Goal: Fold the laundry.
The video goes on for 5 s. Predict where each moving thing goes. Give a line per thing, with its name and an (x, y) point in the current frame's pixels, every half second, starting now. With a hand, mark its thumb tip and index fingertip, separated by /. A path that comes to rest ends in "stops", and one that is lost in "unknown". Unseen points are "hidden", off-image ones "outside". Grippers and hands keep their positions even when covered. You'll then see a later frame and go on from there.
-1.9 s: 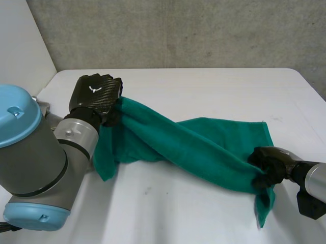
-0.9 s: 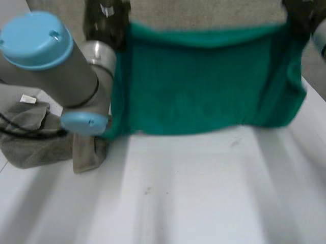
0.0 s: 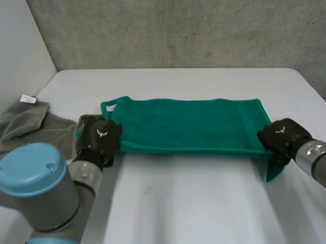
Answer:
green towel: (188, 128) (194, 136) (194, 137) (193, 138) (192, 139) (191, 139) (191, 139) (193, 137) (197, 144) (202, 151) (199, 143)
gray towel: (53, 136) (53, 136) (51, 136) (45, 135) (29, 132) (23, 131) stops
left robot hand: (112, 152)/(118, 141) (89, 163)/(103, 113) (85, 153)/(94, 123) (81, 144)/(87, 131) outside (68, 124)/(77, 79) (100, 140)/(109, 111) (111, 139)/(118, 125) (104, 141)/(110, 128) (110, 142)/(116, 129) (125, 117)/(132, 96)
right robot hand: (271, 154)/(263, 143) (287, 171)/(275, 158) (288, 172)/(275, 158) (288, 173)/(276, 158) (287, 174)/(275, 158) (287, 173)/(274, 158) (287, 173)/(274, 158) (294, 162)/(282, 148) (303, 152)/(290, 140) (298, 141)/(286, 130) (277, 116)/(266, 90)

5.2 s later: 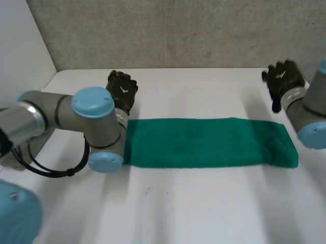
green towel: (196, 143) (196, 143) (209, 145) (229, 149) (202, 146) (196, 151) (196, 151) (195, 151) (195, 151) (195, 151) (199, 151)
left robot hand: (127, 115)/(137, 87) (115, 156)/(121, 104) (114, 162)/(121, 112) (114, 164)/(122, 114) (113, 165)/(121, 114) (114, 167)/(122, 116) (114, 168)/(122, 117) (114, 168)/(122, 117) (128, 168)/(136, 120) (145, 167)/(154, 123) (139, 157)/(149, 109)
right robot hand: (276, 111)/(264, 75) (291, 163)/(278, 124) (285, 166)/(277, 140) outside (188, 144)/(167, 123) (187, 142)/(172, 103) (171, 152)/(159, 125) (155, 162)/(145, 146) (188, 167)/(179, 153) (232, 171)/(225, 156) (248, 149)/(237, 134)

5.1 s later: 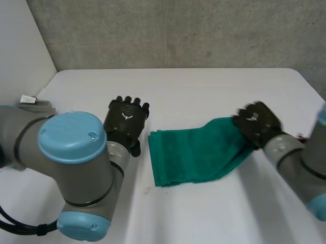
green towel: (200, 151) (182, 152) (181, 155) (181, 155) (181, 155) (181, 155) (184, 151) (234, 132) (284, 112) (304, 104) (304, 104)
left robot hand: (136, 155)/(147, 105) (149, 152)/(157, 103) (165, 163)/(171, 116) (166, 162)/(178, 110) (175, 142)/(198, 80) (176, 145)/(200, 81) (172, 141)/(194, 79) (170, 143)/(190, 83) (167, 145)/(186, 86) (135, 141)/(150, 88) (82, 134)/(92, 88)
right robot hand: (250, 143)/(237, 128) (192, 149)/(178, 122) (200, 157)/(187, 120) (214, 164)/(203, 124) (223, 165)/(216, 121) (197, 183)/(191, 142) (200, 160)/(197, 142) (252, 142)/(248, 117) (303, 124)/(298, 93) (296, 128)/(287, 91) (251, 147)/(235, 105)

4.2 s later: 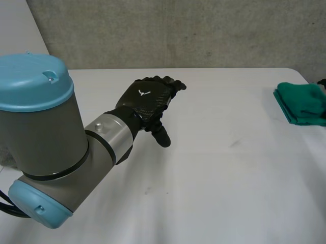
gray towel: (23, 132) (23, 132) (23, 132) (42, 136) (88, 148) (135, 160) (164, 165) (178, 151) (173, 166) (171, 170) (172, 169)
left robot hand: (167, 145)/(185, 87) (114, 138)/(127, 88) (61, 131)/(69, 89) (42, 132)/(49, 94) (75, 143)/(87, 105) (108, 155)/(125, 116) (129, 155)/(143, 131) (127, 173)/(134, 157) (118, 172)/(128, 131) (142, 172)/(160, 140) (149, 168)/(164, 149)
right robot hand: (323, 116)/(318, 83) (278, 135)/(266, 97) (233, 154)/(214, 110) (206, 170)/(182, 123) (205, 182)/(181, 134) (205, 193)/(180, 145) (200, 183)/(181, 155) (234, 127)/(224, 111) (252, 149)/(232, 113) (252, 188)/(226, 143) (257, 190)/(231, 143)

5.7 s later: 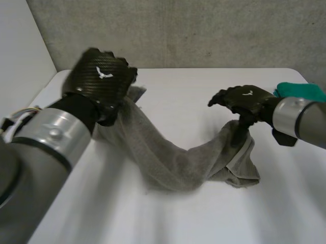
gray towel: (171, 147) (163, 138) (152, 126) (146, 116) (140, 91) (157, 111) (179, 146) (180, 145) (181, 152) (186, 165) (190, 178)
left robot hand: (117, 113)/(128, 94) (99, 92)/(110, 70) (97, 57)/(105, 39) (88, 35)/(94, 15) (82, 20)/(88, 5) (95, 73)/(102, 60) (103, 127)/(110, 109) (94, 113)/(100, 93) (97, 120)/(103, 100) (103, 131)/(109, 114) (108, 143)/(114, 128)
right robot hand: (235, 144)/(209, 105) (212, 146)/(193, 124) (219, 112)/(208, 93) (217, 112)/(198, 76) (213, 68)/(202, 47) (240, 104)/(220, 80) (248, 170)/(219, 135) (222, 157)/(202, 126) (219, 169)/(199, 144) (236, 166)/(217, 147) (252, 163)/(234, 150)

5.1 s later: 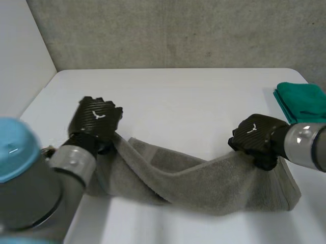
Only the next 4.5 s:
gray towel: (191, 180) (185, 167) (178, 153) (177, 148) (180, 149) (182, 150) (178, 139) (169, 110) (160, 36) (164, 109)
left robot hand: (110, 145)/(116, 131) (110, 148)/(116, 134) (110, 150)/(117, 137) (110, 152)/(116, 139) (109, 153)/(115, 140) (108, 154)/(114, 140) (93, 129)/(98, 113) (72, 96)/(78, 75) outside (92, 128)/(97, 114)
right robot hand: (256, 162)/(237, 150) (250, 166)/(233, 148) (244, 170)/(228, 145) (246, 169)/(231, 143) (253, 164)/(240, 142) (259, 159)/(249, 141) (281, 127)/(270, 110) (307, 86)/(294, 71) outside (244, 126)/(235, 112)

